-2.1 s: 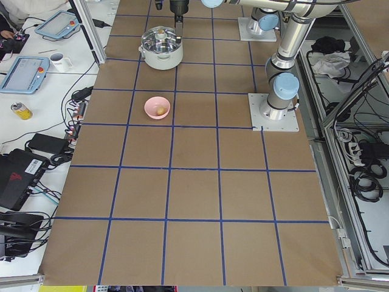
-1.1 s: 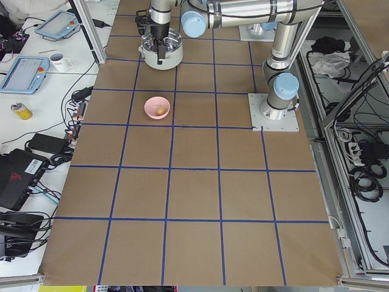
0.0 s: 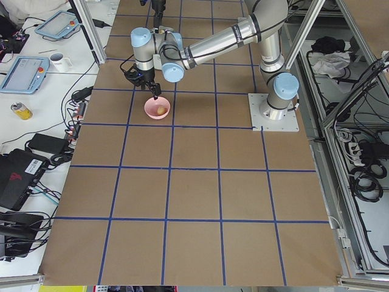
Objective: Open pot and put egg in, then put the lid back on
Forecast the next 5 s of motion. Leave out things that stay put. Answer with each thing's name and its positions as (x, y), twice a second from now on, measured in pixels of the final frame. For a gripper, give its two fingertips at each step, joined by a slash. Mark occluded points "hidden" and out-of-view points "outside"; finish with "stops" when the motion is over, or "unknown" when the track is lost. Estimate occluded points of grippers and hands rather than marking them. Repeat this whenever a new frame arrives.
brown egg: (160, 111) (160, 111) (160, 111) (160, 111) (160, 111) (160, 111) (160, 111) (159, 111) (159, 111) (158, 98) (157, 78)
glass pot lid: (161, 39) (161, 39) (161, 39) (161, 39) (161, 39) (163, 26) (165, 16) (168, 9) (171, 2) stops
robot's left gripper: (156, 99)/(144, 90) (163, 106)/(151, 99) (167, 111)/(156, 104) (167, 112)/(155, 106) (166, 112)/(154, 106) (165, 112)/(155, 107) (165, 112)/(156, 107) (164, 113)/(157, 109) (164, 113)/(158, 110) (163, 104)/(157, 100) (160, 78)/(156, 73)
robot's right gripper: (158, 34)/(161, 26) (160, 38)/(162, 30) (161, 40)/(163, 33) (161, 40)/(163, 34) (161, 39)/(162, 35) (162, 28)/(163, 24) (168, 7)/(167, 3) outside stops

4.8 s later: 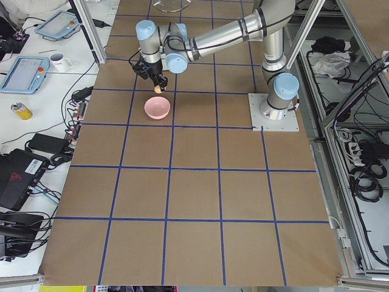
brown egg: (158, 89) (156, 63) (156, 48) (156, 43) (157, 39) (157, 39) (158, 42) (159, 44) (160, 46) stops
robot's left gripper: (163, 91)/(157, 87) (161, 64)/(157, 59) (161, 47)/(159, 41) (162, 46)/(162, 40) (157, 43)/(157, 37) (159, 41)/(158, 35) (161, 46)/(160, 40) (162, 48)/(162, 43) (164, 51)/(163, 45) stops

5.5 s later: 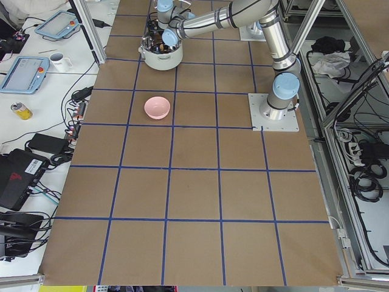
glass pot lid: (171, 2) (171, 2) (171, 2) (171, 2) (168, 16) (165, 30) (163, 38) stops
robot's left gripper: (166, 50)/(164, 42) (163, 43)/(163, 33) (159, 38)/(160, 26) (160, 42)/(161, 30) (170, 43)/(171, 31) (172, 42)/(176, 32) (172, 40)/(176, 30) (174, 37)/(178, 26) (174, 36)/(178, 26) (177, 37)/(179, 26) (179, 38)/(180, 27)
robot's right gripper: (173, 0)/outside (173, 0)/outside outside (169, 1)/outside (166, 15)/(166, 11) (165, 32)/(164, 28) (164, 39)/(164, 34) stops

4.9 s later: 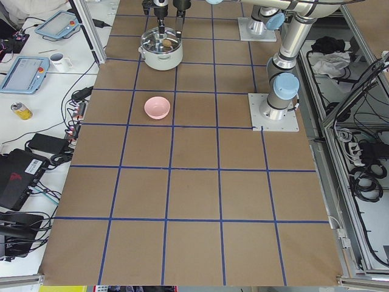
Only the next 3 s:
robot's right gripper: (162, 39)/(161, 34) (162, 39)/(161, 34) (161, 37)/(160, 31) (164, 27)/(163, 18) (172, 4)/outside outside outside

